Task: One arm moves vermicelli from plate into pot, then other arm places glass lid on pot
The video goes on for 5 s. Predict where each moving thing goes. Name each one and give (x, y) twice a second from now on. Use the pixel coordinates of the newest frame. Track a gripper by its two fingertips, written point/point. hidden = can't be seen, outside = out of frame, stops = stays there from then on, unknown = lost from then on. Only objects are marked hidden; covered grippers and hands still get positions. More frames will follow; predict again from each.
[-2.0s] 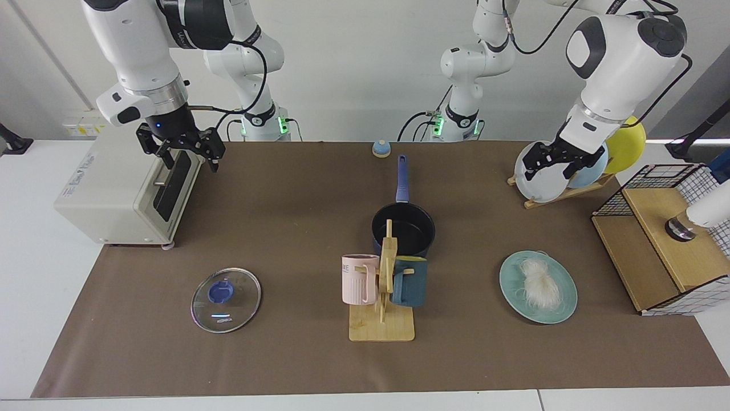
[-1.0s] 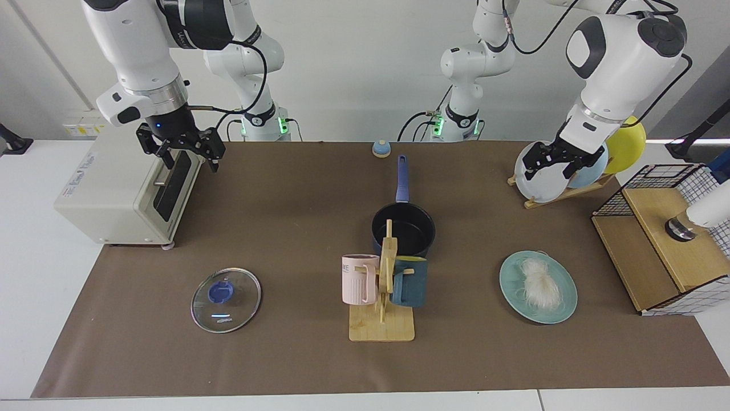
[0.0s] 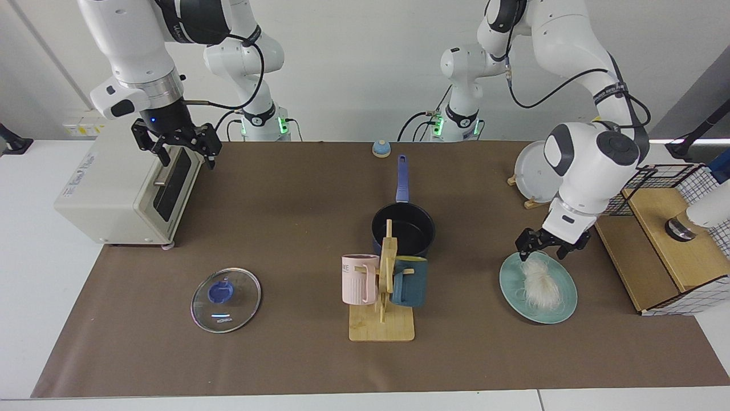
white vermicelli bundle: (540, 284) (540, 284) (544, 291) (543, 292) (530, 271) (491, 229) (436, 214) (412, 225) (400, 231) (396, 224) (396, 224)
glass lid with blue knob: (226, 300) (226, 300) (226, 300) (226, 300) (226, 300) (226, 300) (226, 300) (228, 300) (228, 298) (240, 269) (302, 216)
left gripper: (164, 166)/(212, 168) (167, 164)/(214, 167) (181, 232)/(228, 236) (196, 284)/(239, 287) (197, 297)/(239, 297) (203, 298)/(243, 298) (204, 298)/(243, 298) (204, 298)/(238, 298) (210, 295)/(235, 295) (220, 265)/(247, 265) (285, 208)/(312, 209)
right gripper: (524, 259)/(561, 258) (521, 270)/(559, 269) (522, 288)/(560, 286) (526, 293)/(553, 289) (518, 272)/(528, 269) (479, 228)/(488, 225) (425, 210)/(434, 206) (403, 219)/(412, 216) (393, 228)/(407, 227) (437, 223)/(474, 218) (508, 196)/(548, 192)

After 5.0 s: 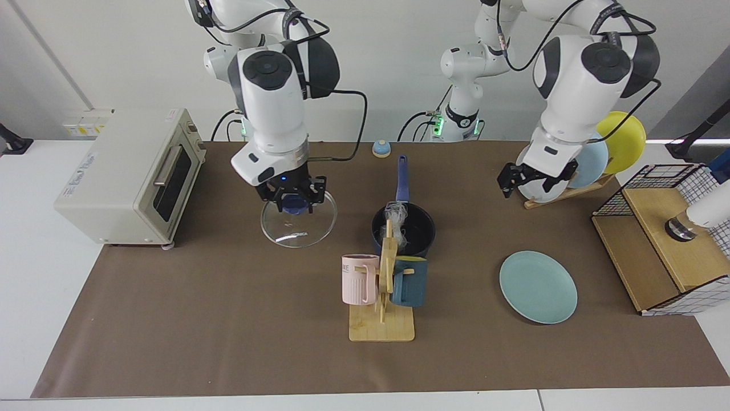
glass lid with blue knob: (299, 217) (352, 199) (382, 208) (400, 221) (404, 228) stops
left gripper: (282, 209)/(309, 210) (338, 191)/(365, 193) (370, 201)/(396, 204) (389, 212)/(414, 214) (394, 219)/(419, 220) (394, 219)/(419, 220) (393, 219)/(419, 220) (387, 216)/(424, 221) (378, 200)/(418, 205) (331, 179)/(375, 182) (279, 173)/(324, 176)
right gripper: (506, 196)/(546, 193) (533, 181)/(572, 180) (537, 172)/(576, 171) stops

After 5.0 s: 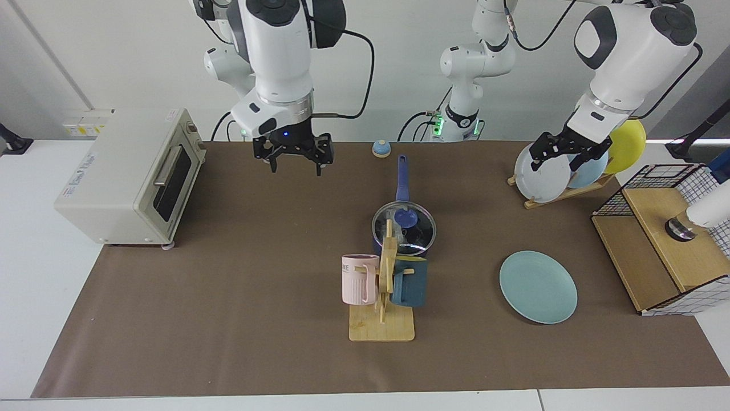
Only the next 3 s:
left gripper: (274, 172)/(319, 176) (229, 189)/(272, 192) (204, 188)/(243, 194) (197, 186)/(237, 192) (188, 181)/(229, 186) (158, 170)/(201, 172) (154, 167)/(198, 169)

